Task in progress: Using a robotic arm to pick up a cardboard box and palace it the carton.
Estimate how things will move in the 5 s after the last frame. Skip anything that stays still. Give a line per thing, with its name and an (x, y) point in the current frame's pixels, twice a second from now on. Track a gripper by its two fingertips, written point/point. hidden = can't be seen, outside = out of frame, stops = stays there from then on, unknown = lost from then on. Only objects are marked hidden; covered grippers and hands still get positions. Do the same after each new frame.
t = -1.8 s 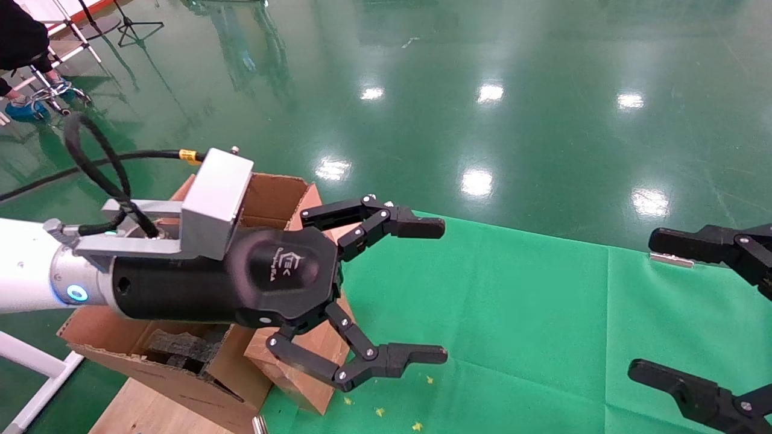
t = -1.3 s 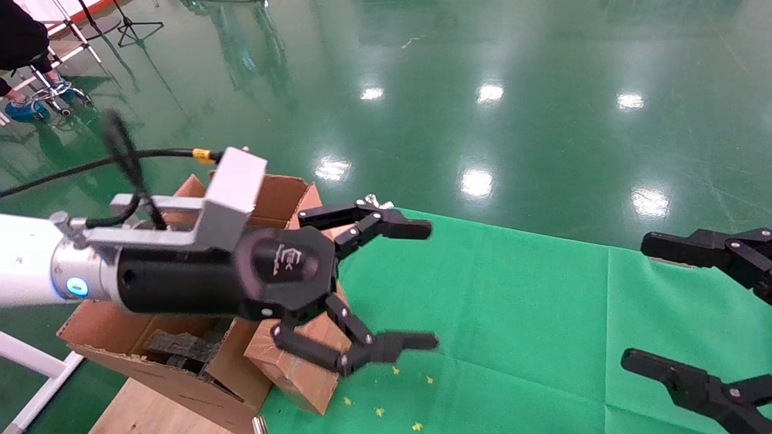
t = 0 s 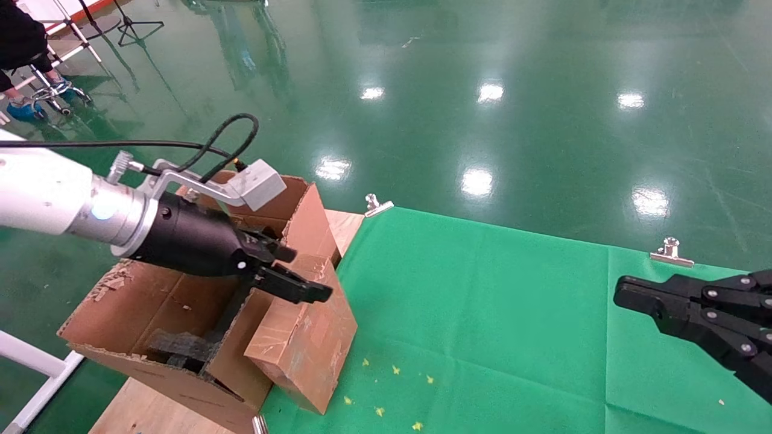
small taped cardboard box: (303, 332) (303, 332) (303, 332) (308, 282) (313, 232) (318, 182) (164, 147) (142, 239) (163, 268) (170, 276) (177, 284)
robot's left gripper: (327, 298)/(305, 262) (315, 326)/(289, 294) (312, 335)/(286, 302) (312, 333)/(290, 306) (314, 316)/(302, 302) (279, 171)/(273, 168) (160, 151)/(154, 149) (139, 219)/(134, 217) (147, 253)/(142, 251) (157, 272)/(152, 270) (166, 275)/(162, 274)
robot's right gripper: (735, 333)/(736, 321) (735, 330)/(736, 324) (735, 331)/(736, 322) (737, 349)/(743, 308) (752, 383)/(763, 288) (770, 408)/outside stops

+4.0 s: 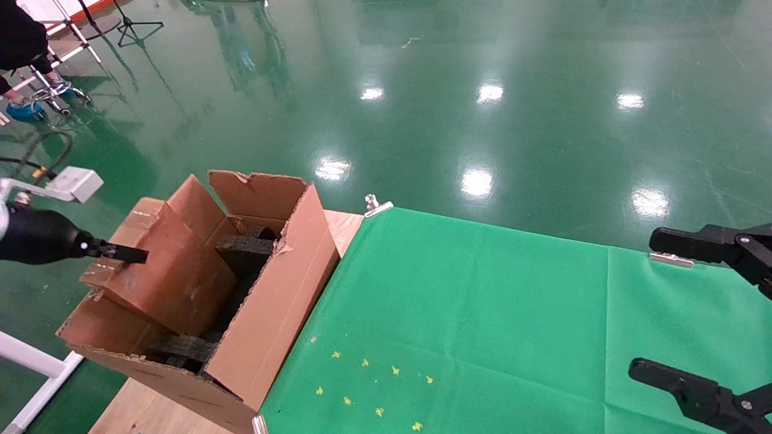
small taped cardboard box: (163, 268) (170, 276) (177, 284) (184, 291) (189, 295) (195, 301) (217, 315) stops
robot's left gripper: (147, 253)/(142, 251) (157, 272)/(152, 270) (166, 275)/(162, 274) (184, 290)/(180, 289) (190, 295)/(186, 294) (191, 294)/(182, 292) (197, 277)/(175, 272) (220, 201)/(189, 202) (258, 151)/(239, 174) (288, 149)/(270, 162) (334, 168)/(317, 159)

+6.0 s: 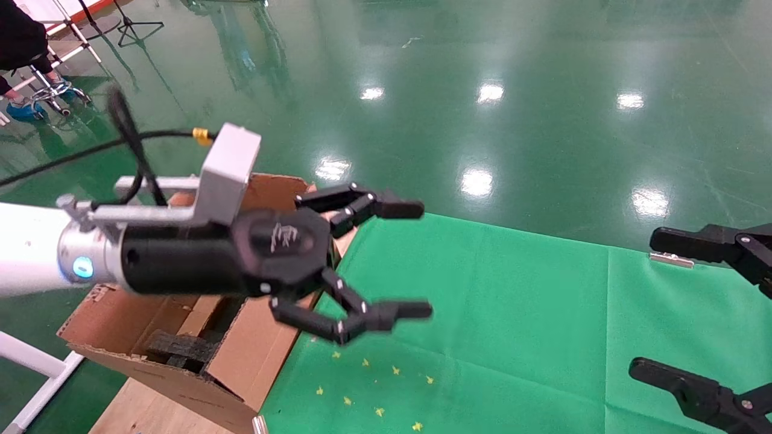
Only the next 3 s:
robot's left gripper: (426, 300)/(422, 215) (444, 360)/(445, 247) (441, 347)/(441, 240) stops

